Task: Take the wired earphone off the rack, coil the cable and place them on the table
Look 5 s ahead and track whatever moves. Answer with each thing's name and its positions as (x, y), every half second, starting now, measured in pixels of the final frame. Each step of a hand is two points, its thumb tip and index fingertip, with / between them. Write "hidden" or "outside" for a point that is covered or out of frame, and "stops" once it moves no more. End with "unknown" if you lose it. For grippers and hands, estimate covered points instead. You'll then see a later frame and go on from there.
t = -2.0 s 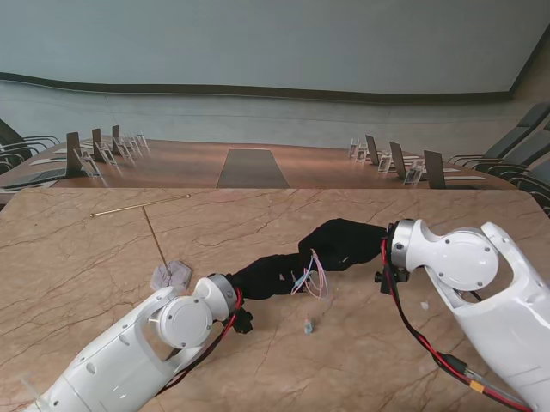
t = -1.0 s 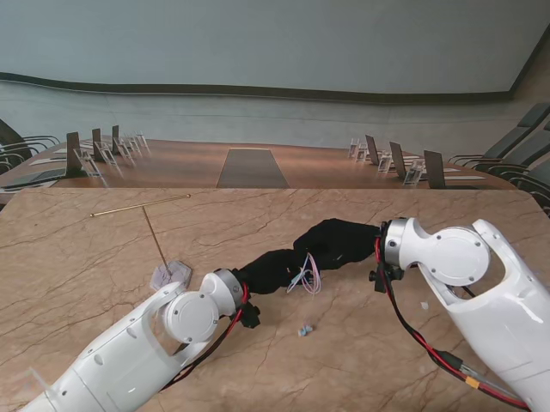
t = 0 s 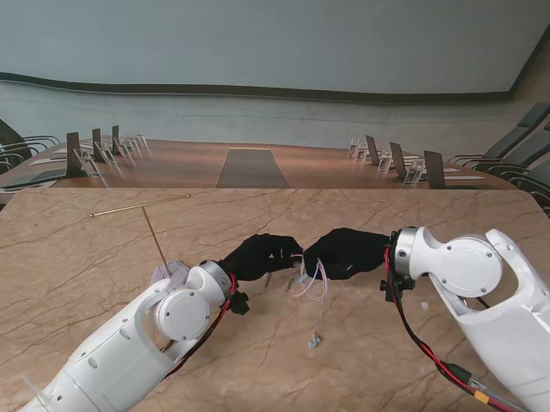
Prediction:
pink and blue wired earphone: (311, 288) (313, 288) (314, 287) (315, 285) (315, 283) (313, 277) (313, 274) (310, 269) (310, 267) (313, 268) (315, 269)
left hand: (300, 260)/(302, 252) (293, 247)/(297, 240) (297, 253)/(299, 245) (295, 253)/(300, 246) (293, 253)/(301, 246) (298, 254)/(305, 242) (297, 255)/(305, 240) (300, 259)/(305, 242) (302, 262)/(307, 248) (301, 260)/(303, 251) (299, 254)/(301, 247)
right hand: (317, 268)/(308, 273) (321, 276)/(312, 281) (320, 273)/(311, 277) (320, 270)/(311, 274) (321, 268)/(311, 271) (318, 262)/(308, 264) (315, 256)/(303, 257) (314, 250)/(302, 250) (318, 247)/(306, 246) (322, 249)/(311, 251) (327, 252)/(317, 254)

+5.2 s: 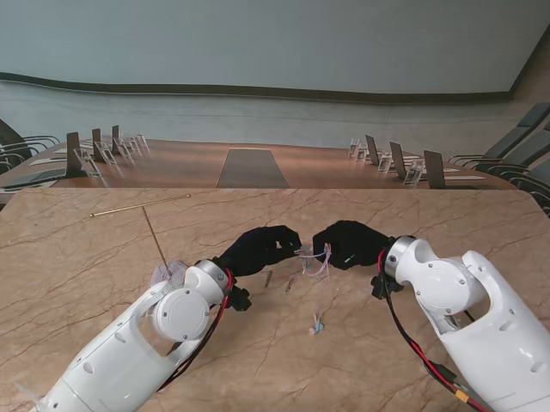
pink and blue wired earphone: (315, 270) (318, 271) (318, 274) (320, 277) (321, 271) (325, 253) (328, 242) (327, 243) stops
left hand: (298, 252)/(301, 245) (290, 254)/(293, 248) (293, 253)/(296, 245) (293, 250)/(295, 243) (293, 260)/(293, 250) (302, 274)/(300, 263) (324, 294)/(326, 284) (350, 317)/(358, 309) (355, 323)/(366, 309) (350, 306)/(358, 277) (329, 297)/(331, 264)
right hand: (328, 253)/(319, 256) (335, 256)/(325, 255) (332, 259)/(323, 258) (328, 256)/(318, 255) (330, 247)/(320, 244) (336, 233)/(327, 229) (340, 224)/(330, 221) (338, 224)/(328, 222) (335, 221)/(324, 218) (333, 223)/(322, 221) (338, 223)/(327, 220)

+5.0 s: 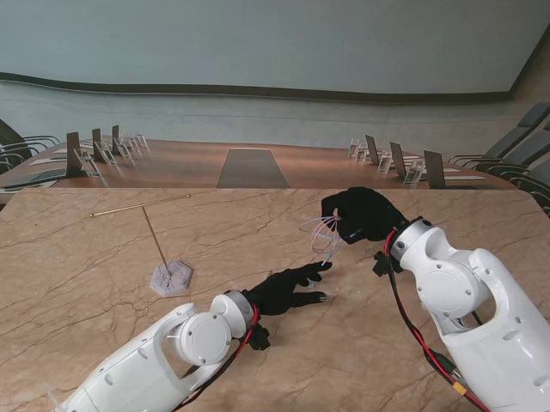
pink and blue wired earphone: (323, 241) (323, 239) (328, 242) (329, 245) (327, 246) (327, 250) (324, 255) (320, 257) (320, 260) (318, 262) (316, 263)
left hand: (329, 297)/(331, 264) (314, 291)/(318, 259) (309, 289)/(313, 265) (315, 295)/(320, 281) (321, 296)/(326, 286) (322, 293)/(325, 281) (325, 292)/(328, 277) (324, 288)/(325, 274) (322, 289)/(321, 274) (324, 286)/(323, 273) (325, 283)/(326, 271)
right hand: (338, 223)/(327, 220) (342, 225)/(332, 223) (344, 227)/(334, 223) (342, 228)/(332, 224) (341, 230)/(331, 227) (340, 234)/(329, 230) (336, 238)/(325, 233) (334, 241)/(323, 236) (333, 238)/(322, 235) (331, 240)/(320, 236) (329, 242)/(318, 238)

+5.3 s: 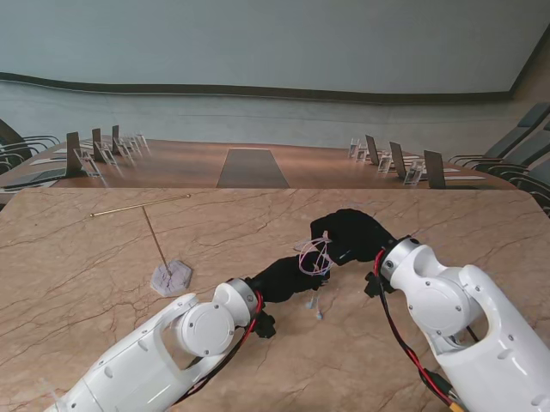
pink and blue wired earphone: (315, 264) (315, 262) (315, 260) (315, 257) (315, 253) (318, 251) (327, 256) (344, 281) (360, 305) (366, 313) (367, 308)
left hand: (326, 281)/(327, 270) (324, 281)/(326, 270) (321, 282)/(323, 271) (319, 284)/(322, 272) (317, 287)/(320, 276) (312, 291)/(316, 280) (304, 289)/(305, 266) (294, 287)/(294, 264) (294, 291)/(294, 268) stops
right hand: (327, 243)/(316, 239) (330, 241)/(319, 237) (331, 237)/(320, 233) (333, 233)/(322, 229) (335, 229)/(323, 225) (337, 229)/(326, 225) (345, 237)/(336, 235) (360, 267)/(349, 262) (380, 292)/(371, 285) (385, 303)/(379, 295) (386, 300)/(382, 285)

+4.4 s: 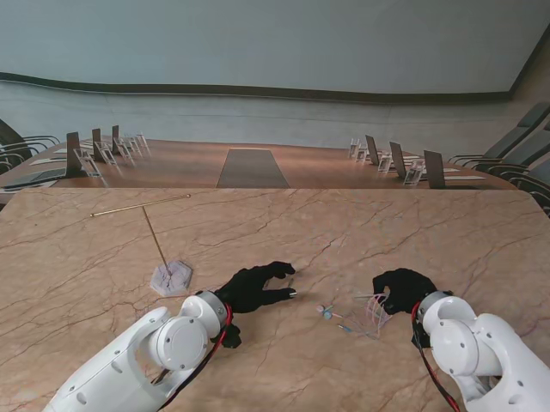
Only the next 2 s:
pink and blue wired earphone: (365, 314) (367, 308) (364, 304) stops
left hand: (296, 293)/(295, 271) (295, 294)/(294, 273) (294, 293)/(292, 272) (290, 298)/(289, 276) (286, 302)/(284, 278)
right hand: (385, 303)/(378, 295) (386, 301)/(382, 288) (389, 293)/(387, 271) (394, 297)/(389, 269) (390, 300)/(391, 271)

